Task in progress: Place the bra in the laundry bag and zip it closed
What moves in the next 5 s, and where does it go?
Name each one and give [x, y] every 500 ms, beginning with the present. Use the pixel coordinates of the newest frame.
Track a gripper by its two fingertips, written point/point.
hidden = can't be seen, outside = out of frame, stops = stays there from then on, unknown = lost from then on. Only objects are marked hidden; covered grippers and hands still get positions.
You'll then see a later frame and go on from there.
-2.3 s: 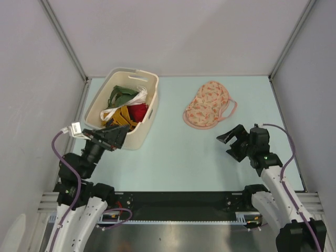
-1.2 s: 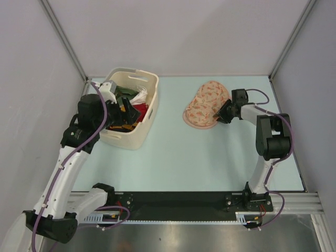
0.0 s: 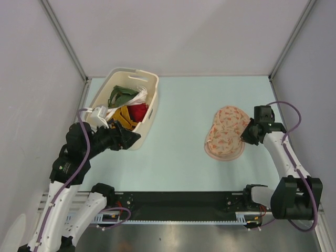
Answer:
pink patterned laundry bag: [227, 133] [217, 130] [209, 122] [208, 122] [214, 126] [218, 128] [218, 128] [218, 128] [218, 128] [218, 128] [219, 124]
robot's left gripper: [129, 135]/[140, 134] [126, 138]/[137, 138] [124, 142]/[135, 140] [119, 131]/[132, 126] [119, 112]/[132, 105] [130, 100]/[143, 95] [131, 93]/[143, 89] [118, 92]/[129, 84] [120, 94]/[131, 86] [119, 96]/[132, 91] [120, 111]/[133, 108]
robot's right gripper: [242, 140]/[242, 140] [202, 118]/[202, 118] [175, 109]/[182, 107] [201, 128]/[212, 131] [230, 149]/[240, 155] [246, 126]/[256, 132] [230, 122]/[241, 128] [230, 127]/[241, 133] [235, 138]/[247, 146] [245, 155]/[253, 164] [248, 151]/[256, 158]

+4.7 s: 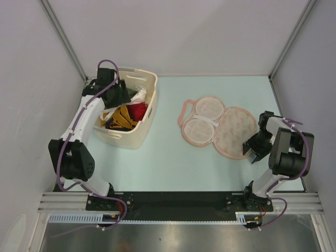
pink patterned laundry bag: [218, 128] [219, 122] stops
red bra: [136, 111] [136, 111] [137, 112] [137, 112] [119, 97] [114, 99] [130, 107] [135, 106] [134, 105] [118, 94] [145, 87]
white garment: [131, 100] hidden hidden hidden [128, 98] [130, 100] [131, 107] [130, 108] [132, 108] [135, 105] [135, 112]
robot's left gripper: [115, 106]/[129, 101] [132, 105]/[145, 103] [132, 109]/[145, 107] [138, 108]/[138, 108] [120, 82]/[120, 82] [114, 78]/[114, 78] [115, 91]/[132, 86] [119, 104]/[133, 99] [129, 108]/[129, 108] [115, 77]/[115, 77] [133, 69]/[133, 69]
robot's right gripper: [245, 155]/[253, 163] [251, 145]/[260, 152] [253, 135]/[264, 144] [253, 132]/[264, 141] [233, 128]/[246, 136] [231, 127]/[243, 135] [229, 131]/[242, 138] [220, 129]/[232, 136] [215, 125]/[227, 132] [212, 121]/[224, 128] [216, 124]/[229, 131]

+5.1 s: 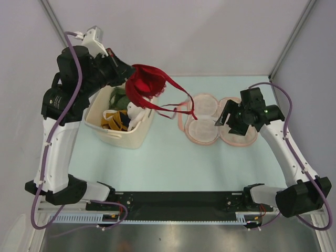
red bra: [149, 86] [188, 134] [185, 151] [182, 146] [181, 146] [191, 140] [205, 126] [212, 110] [209, 110] [208, 112] [207, 114]
white garment: [135, 113] hidden [138, 106] stops
robot's left gripper: [135, 68]/[135, 68] [184, 118]/[184, 118] [175, 143]/[180, 142] [156, 151]/[170, 150] [159, 153]/[168, 152] [168, 156]/[168, 156] [199, 133]/[199, 133] [208, 126]/[208, 126] [208, 126]/[208, 126] [201, 133]/[207, 127] [192, 119]/[204, 112]
robot's right gripper: [216, 124]/[229, 131] [212, 127]/[225, 133] [206, 140]/[218, 146] [195, 144]/[206, 149] [193, 143]/[198, 145] [201, 142]/[201, 142] [235, 109]/[235, 109] [225, 90]/[225, 90] [211, 99]/[211, 99] [213, 99]/[216, 99] [212, 101]/[227, 103]

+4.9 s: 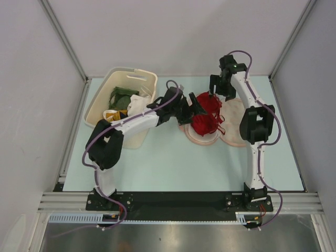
pink patterned laundry bag: [219, 121] [219, 121] [219, 121] [219, 121] [216, 128] stops
red bra: [207, 114] [206, 113] [205, 113] [205, 113] [202, 124] [202, 125] [201, 125] [201, 125] [203, 127] stops
robot's left gripper: [193, 121]/[206, 114] [172, 127]/[185, 128] [164, 138]/[177, 139] [162, 137]/[175, 137] [173, 128]/[185, 128] [184, 106]/[197, 107] [184, 110]/[196, 112] [186, 109]/[198, 108] [186, 111]/[198, 109] [183, 112]/[195, 111] [178, 114]/[190, 113]
robot's right gripper: [211, 99]/[225, 101] [197, 132]/[208, 133] [206, 140]/[217, 149] [206, 141]/[209, 144] [210, 150]/[215, 154] [211, 144]/[220, 149] [207, 142]/[213, 147] [208, 143]/[210, 144] [215, 148]/[215, 148] [214, 132]/[228, 138] [210, 119]/[225, 124]

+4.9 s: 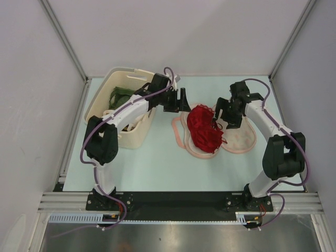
robot's left gripper: [179, 111]/[190, 111] [183, 108]/[195, 106] [182, 110]/[193, 105] [186, 111]/[196, 106] [184, 120]/[194, 115] [188, 123]/[196, 118] [194, 131]/[202, 126] [189, 118]/[199, 113] [182, 122]/[192, 119] [175, 130]/[186, 128] [174, 130]/[185, 127]
robot's right gripper: [212, 122]/[226, 128] [210, 117]/[222, 121] [213, 110]/[218, 112] [214, 115]/[214, 115] [213, 113]/[213, 113] [208, 113]/[208, 113] [212, 119]/[212, 119] [212, 117]/[226, 121] [248, 141]/[259, 152] [251, 141]/[259, 150] [252, 139]/[252, 139]

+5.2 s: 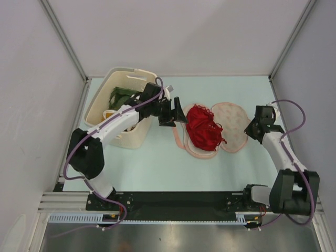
pink patterned laundry bag: [214, 129] [207, 128] [203, 129] [201, 129] [201, 130] stops
robot's left gripper: [176, 126]/[188, 122] [200, 119]/[211, 111] [206, 124]/[217, 115] [207, 124]/[210, 122] [188, 130]/[191, 129] [177, 130]/[188, 128] [181, 124]/[193, 122] [181, 127]/[192, 125] [188, 128]/[192, 127] [187, 129]/[187, 129] [184, 127]/[184, 127]
robot's right gripper: [249, 133]/[249, 133] [230, 128]/[230, 128] [219, 135]/[219, 135] [208, 139]/[208, 139] [195, 148]/[196, 148] [196, 135]/[206, 138] [209, 127]/[220, 133] [210, 127]/[220, 133] [215, 128]/[225, 135] [215, 132]/[224, 141] [211, 125]/[218, 134]

